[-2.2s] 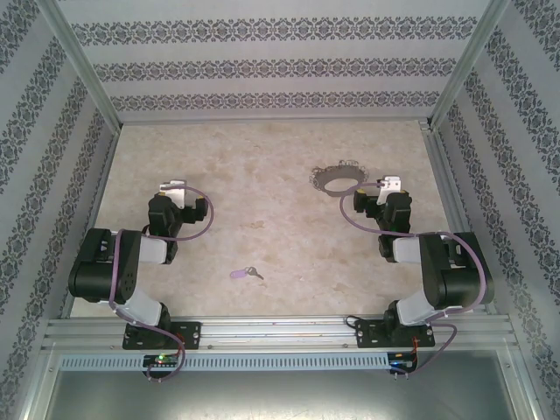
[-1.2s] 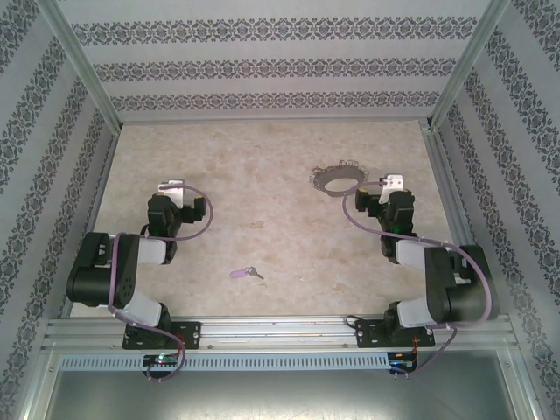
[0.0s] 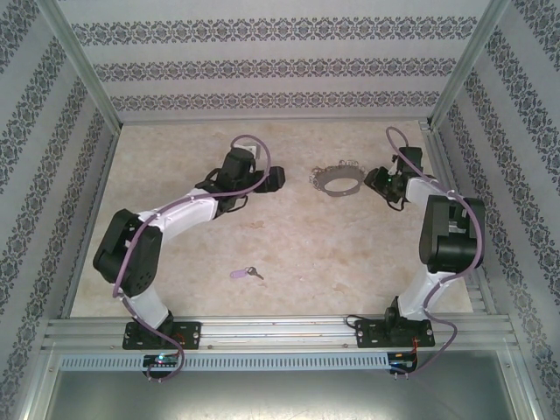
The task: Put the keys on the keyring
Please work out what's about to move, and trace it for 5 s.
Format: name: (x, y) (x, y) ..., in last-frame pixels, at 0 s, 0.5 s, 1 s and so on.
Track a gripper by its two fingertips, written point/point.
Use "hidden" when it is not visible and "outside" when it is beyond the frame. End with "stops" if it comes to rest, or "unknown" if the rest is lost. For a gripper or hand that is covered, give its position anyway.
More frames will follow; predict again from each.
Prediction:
robot's left gripper: (252, 175)/(279, 174) (259, 171)/(287, 170) (262, 173)/(289, 172) (263, 174)/(290, 174) (264, 176)/(291, 176) (265, 176)/(291, 176) (265, 175)/(292, 175) (265, 176)/(292, 176) (261, 179)/(288, 178) stops
robot's right gripper: (368, 181)/(377, 188) (360, 181)/(367, 186) (361, 178)/(366, 182) (362, 180)/(368, 185) (363, 178)/(367, 181) (363, 181)/(368, 185) (365, 180)/(366, 181) (356, 181)/(357, 182) (355, 179)/(362, 183) (361, 173)/(369, 177) (336, 170)/(344, 174)

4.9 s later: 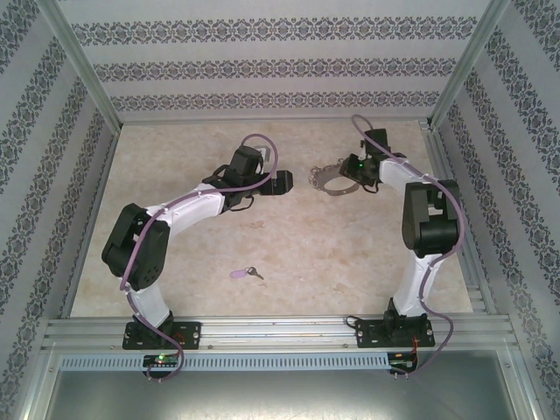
grey metal plate with keyrings: (336, 177) (336, 177) (336, 177) (312, 191) (288, 206) (272, 214) (263, 217) stops
robot's left gripper: (262, 181)/(289, 180) (254, 173)/(282, 173) (249, 168)/(278, 168) (241, 157)/(272, 157) (235, 156)/(265, 156) (234, 155)/(264, 155) (237, 153)/(267, 152) (239, 160)/(268, 160) (251, 198)/(279, 203) (266, 228)/(283, 241) (274, 227)/(284, 236)
robot's right gripper: (344, 171)/(352, 176) (321, 175)/(330, 179) (315, 181)/(326, 185) (305, 186)/(316, 190) (267, 206)/(279, 208) (227, 219)/(238, 221) (236, 203)/(247, 205) (271, 189)/(300, 188) (298, 197)/(323, 204) (317, 193)/(333, 207) (310, 205)/(327, 215)

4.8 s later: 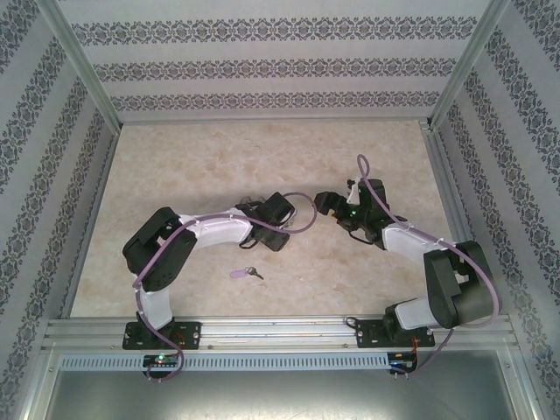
robot's left gripper: (269, 232)/(280, 240) (275, 227)/(282, 233) (273, 226)/(280, 233) (271, 227)/(278, 233) (273, 227)/(284, 238) (291, 226)/(300, 237) (290, 224)/(297, 233) (287, 221)/(294, 229) (283, 218)/(290, 226) (278, 220)/(285, 226) (278, 224)/(284, 230)
robot's right gripper: (314, 202)/(330, 214) (307, 209)/(325, 218) (304, 208)/(323, 218) (302, 207)/(320, 216) (306, 207)/(324, 216) (340, 194)/(358, 206) (342, 203)/(360, 215) (342, 203)/(360, 215) (339, 207)/(357, 218) stops

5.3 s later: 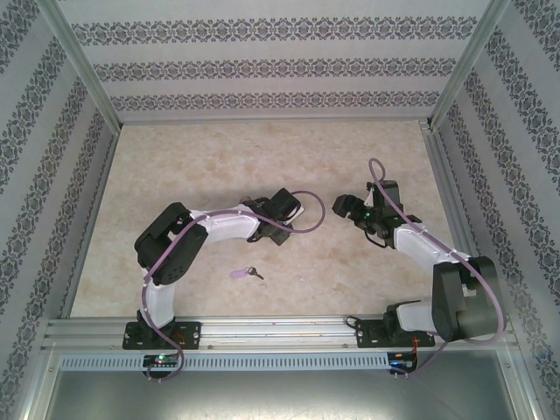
grey metal plate with keyrings: (263, 217) (264, 217) (265, 217) hidden (290, 198) (293, 200) (296, 202) (299, 205) (301, 208) (300, 214) (294, 223)
robot's left gripper: (278, 225)/(283, 231) (283, 224)/(283, 225) (284, 216)/(284, 216) (288, 198)/(288, 198) (289, 195)/(289, 195) (291, 199)/(291, 199) (293, 200)/(293, 201) (296, 198)/(296, 198) (299, 201)/(299, 201) (298, 201)/(298, 201) (296, 197)/(298, 202)
robot's right gripper: (337, 206)/(355, 217) (332, 207)/(352, 217) (325, 203)/(345, 210) (319, 193)/(333, 197) (301, 198)/(309, 198) (295, 196)/(302, 197) (306, 189)/(311, 189) (300, 197)/(305, 196) (300, 196)/(303, 195) (299, 196)/(300, 196) (298, 196)/(299, 196)

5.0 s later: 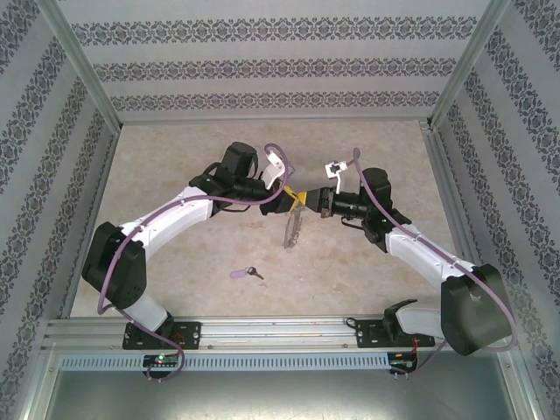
grey metal plate with keyrings: (294, 223) (304, 219) stops
robot's left gripper: (296, 197)/(298, 202) (292, 193)/(294, 196) (290, 186)/(299, 191) (322, 195)/(332, 201) (317, 198)/(327, 203) (320, 197)/(329, 202) (319, 201)/(327, 205) (322, 198)/(329, 202) (321, 198)/(326, 201) (323, 199)/(324, 199) (319, 194)/(319, 194)
robot's right gripper: (298, 196)/(299, 196) (305, 192)/(307, 192) (333, 192)/(346, 199) (354, 192)/(367, 202) (356, 194)/(368, 204) (356, 194)/(368, 204) (356, 194)/(368, 204) (356, 193)/(368, 203) (355, 193)/(368, 203) (353, 189)/(372, 205) (355, 184)/(373, 199)

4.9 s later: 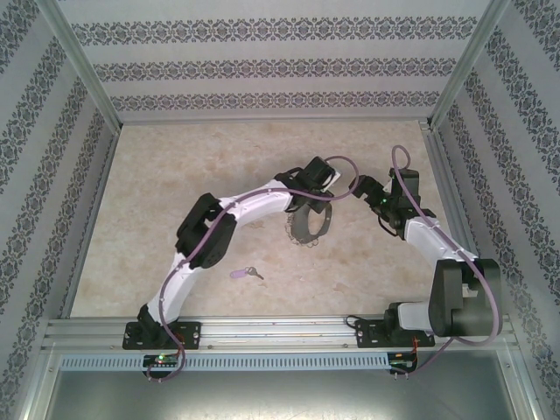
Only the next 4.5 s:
grey metal plate with keyrings: (309, 219) (304, 218) (312, 212) (308, 214) (307, 220) (311, 219) (307, 213) (303, 208) (299, 202) (298, 190)
robot's left gripper: (321, 197)/(321, 197) (313, 193)/(313, 193) (308, 197)/(308, 197) (308, 196)/(308, 196) (310, 200)/(310, 200) (311, 200)/(311, 200) (310, 199)/(310, 199) (306, 191)/(309, 197) (284, 165)/(292, 175) (279, 153)/(286, 161)
robot's right gripper: (355, 185)/(374, 201) (347, 187)/(360, 196) (329, 190)/(336, 191) (317, 198)/(320, 197) (314, 193)/(317, 193) (312, 196)/(314, 195) (311, 196)/(312, 196) (311, 195)/(311, 194) (309, 184)/(309, 184) (305, 169)/(305, 169)

